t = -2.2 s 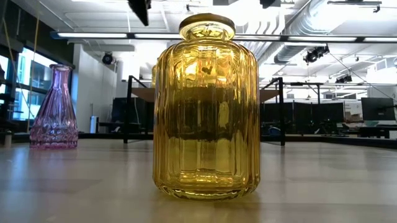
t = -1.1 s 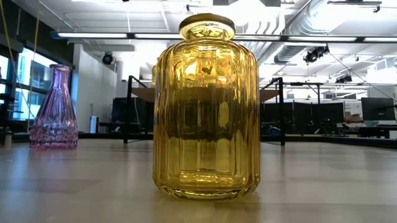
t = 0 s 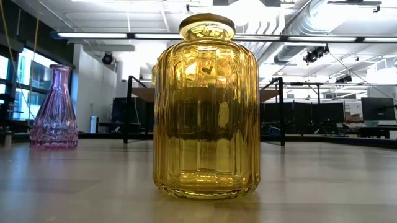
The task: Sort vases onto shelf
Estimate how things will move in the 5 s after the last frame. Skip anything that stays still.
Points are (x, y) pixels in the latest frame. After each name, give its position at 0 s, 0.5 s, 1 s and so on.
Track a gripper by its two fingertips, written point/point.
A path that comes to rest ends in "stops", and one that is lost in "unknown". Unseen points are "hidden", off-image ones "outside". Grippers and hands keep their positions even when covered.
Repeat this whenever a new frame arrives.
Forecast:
yellow ribbed glass vase: (207, 111) (207, 111) (207, 111) (204, 111) (198, 108) (195, 105) (204, 95) (213, 85) (211, 84) (211, 84) (208, 78)
robot's right gripper: outside outside/(245, 9) (224, 14)/(237, 32) (221, 17)/(236, 38) (221, 49)/(237, 66) (221, 60)/(223, 61) (221, 58)/(221, 58) (229, 42)/(229, 42) (226, 44)/(226, 44) stops

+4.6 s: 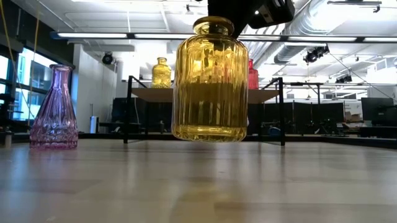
yellow ribbed glass vase: (211, 84) (208, 76) (202, 61) (195, 45) (189, 30) (183, 37) (177, 45) (175, 57) (180, 64) (183, 67) (184, 70)
robot's left gripper: outside outside outside outside (144, 5)/outside (140, 7)/(139, 2) (138, 11)/(138, 8) (147, 15)/(147, 11) (152, 26)/(153, 22) stops
robot's right gripper: (226, 43)/(226, 43) (222, 37)/(222, 37) (219, 12)/(220, 12) (208, 21)/(208, 21) (200, 16)/(200, 16) (186, 16)/(186, 16) (184, 34)/(184, 34) (185, 44)/(185, 44) (191, 53)/(191, 53) (192, 54)/(192, 54) (195, 57)/(195, 57)

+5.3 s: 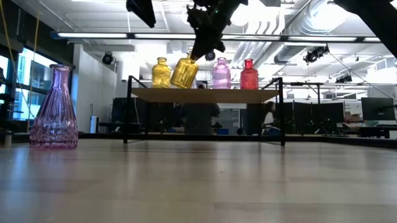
robot's left gripper: (154, 26)/(155, 23) (154, 26)/(155, 23) (153, 26)/(155, 23) (167, 21)/(168, 18) (184, 29)/(186, 27) (193, 49)/(194, 47) (190, 51)/(191, 50) (193, 57)/(194, 56) (189, 59)/(190, 58) (189, 59)/(189, 59) (185, 58)/(185, 58)
robot's right gripper: (193, 60)/(194, 60) (191, 58)/(191, 58) (191, 58)/(192, 59) (191, 51)/(192, 52) (212, 29)/(213, 30) (221, 25)/(222, 26) (223, 28)/(224, 29) stops

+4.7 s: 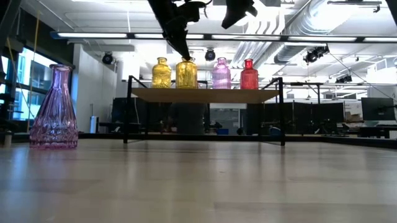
yellow ribbed glass vase: (187, 73) (177, 73) (168, 73) (159, 73) stops
robot's left gripper: (189, 59)/(189, 59) (182, 58)/(182, 58) (171, 56)/(171, 56) (162, 57)/(163, 57) (163, 55)/(163, 55) (163, 55)/(163, 55) (160, 55)/(161, 55) (159, 46)/(160, 46) (145, 25)/(145, 22) (124, 20)/(123, 17) (124, 18)/(122, 15)
robot's right gripper: (223, 28)/(225, 29) (223, 28)/(225, 29) (224, 28)/(225, 29) (224, 29)/(226, 30) (226, 30)/(227, 30) (225, 30)/(227, 30) (225, 30)/(227, 30) (225, 30)/(227, 30) (233, 34)/(234, 34) (246, 27)/(247, 28) (247, 1)/(251, 6)

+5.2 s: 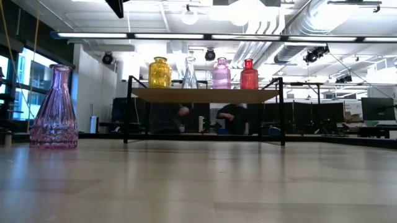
robot's left gripper: (122, 18)/(120, 14) (116, 16)/(115, 12) (112, 7)/(110, 3) (108, 2)/outside (107, 0)/outside (107, 0)/outside (109, 1)/outside (109, 1)/outside (109, 1)/outside (109, 1)/outside outside

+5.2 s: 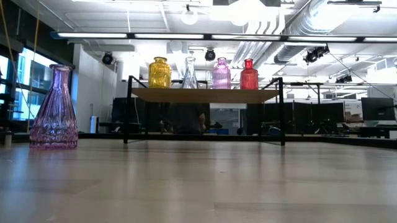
clear ribbed glass vase: hidden (320, 63) (279, 53) (223, 40) (200, 44) (196, 58) (194, 62) (195, 65) (195, 71) stops
robot's left gripper: outside (116, 1)/outside (123, 15)/(122, 12) (129, 24)/(129, 22) (130, 26)/(130, 24) (131, 26)/(133, 24) stops
robot's right gripper: outside (355, 39)/(355, 39) (268, 33)/(268, 33) (228, 27)/(228, 27) (207, 34)/(207, 34) (206, 48)/(206, 48) (204, 51)/(204, 51) (204, 55)/(204, 55) (204, 59)/(204, 59) (205, 63)/(205, 63) (204, 63)/(204, 63)

